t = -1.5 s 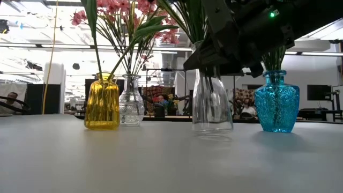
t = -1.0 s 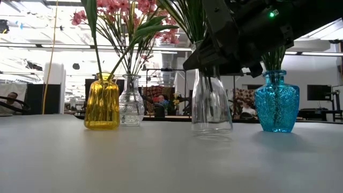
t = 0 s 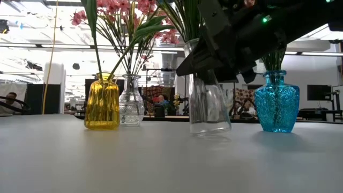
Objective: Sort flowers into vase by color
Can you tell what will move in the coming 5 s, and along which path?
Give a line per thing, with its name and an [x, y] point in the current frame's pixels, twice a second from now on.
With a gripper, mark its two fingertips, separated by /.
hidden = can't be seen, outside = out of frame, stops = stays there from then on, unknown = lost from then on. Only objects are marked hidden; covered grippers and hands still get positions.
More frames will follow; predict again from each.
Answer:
tall clear glass vase: [205, 87] [203, 86] [201, 86] [199, 86] [196, 87] [193, 87] [191, 88] stops
robot's right gripper: [179, 71]/[193, 80] [184, 62]/[200, 72] [196, 55]/[209, 64] [202, 54]/[213, 61] [217, 23]/[226, 35] [204, 17]/[211, 38] [201, 22]/[212, 37] [182, 24]/[194, 41] [178, 29]/[189, 43] [183, 35]/[185, 38] [183, 35]/[185, 37]

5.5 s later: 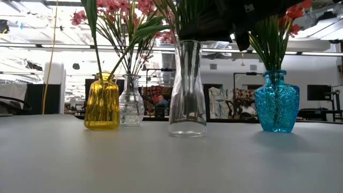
robot's right gripper: [183, 35]/[185, 38] [183, 34]/[185, 36] [184, 35]/[186, 37] [182, 33]/[185, 39] [179, 35]/[183, 41] [176, 31]/[185, 45] [175, 32]/[185, 46] [175, 32]/[185, 46] [175, 32]/[185, 46] [173, 35]/[183, 48] [172, 38]/[182, 50]

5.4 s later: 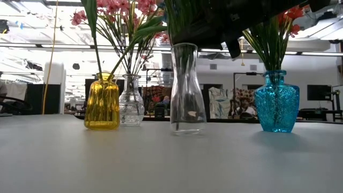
robot's left gripper: outside outside outside outside outside outside outside outside [89, 8]/outside [83, 27]/[78, 17] [82, 39]/[79, 31]
robot's right gripper: [176, 42]/[179, 46] [177, 44]/[178, 46] [177, 44]/[179, 46] [177, 44]/[179, 47] [174, 41]/[178, 48] [172, 37]/[180, 49] [181, 26]/[187, 38] [198, 30]/[202, 40] [231, 11]/[230, 23] outside outside

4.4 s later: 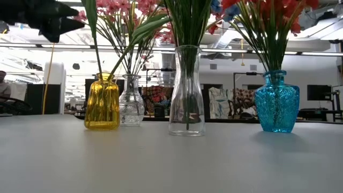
robot's left gripper: [84, 23]/[79, 13] [82, 38]/[78, 30] [83, 41]/[81, 34] [85, 44]/[85, 38] [85, 47]/[85, 42] [84, 55]/[84, 50] [89, 52]/[89, 46] [94, 56]/[95, 51] [96, 56]/[91, 50] stops
robot's right gripper: outside outside outside outside/[301, 13] [295, 22]/[282, 30] [292, 38]/[279, 45] [290, 39]/[278, 46] [287, 42]/[276, 48] [292, 51]/[280, 58] [292, 49]/[279, 55] [292, 40]/[278, 47]

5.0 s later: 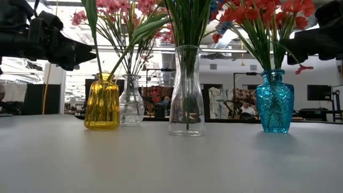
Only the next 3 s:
robot's left gripper: [96, 57]/[91, 51] [96, 60]/[94, 55] [97, 64]/[94, 59] stops

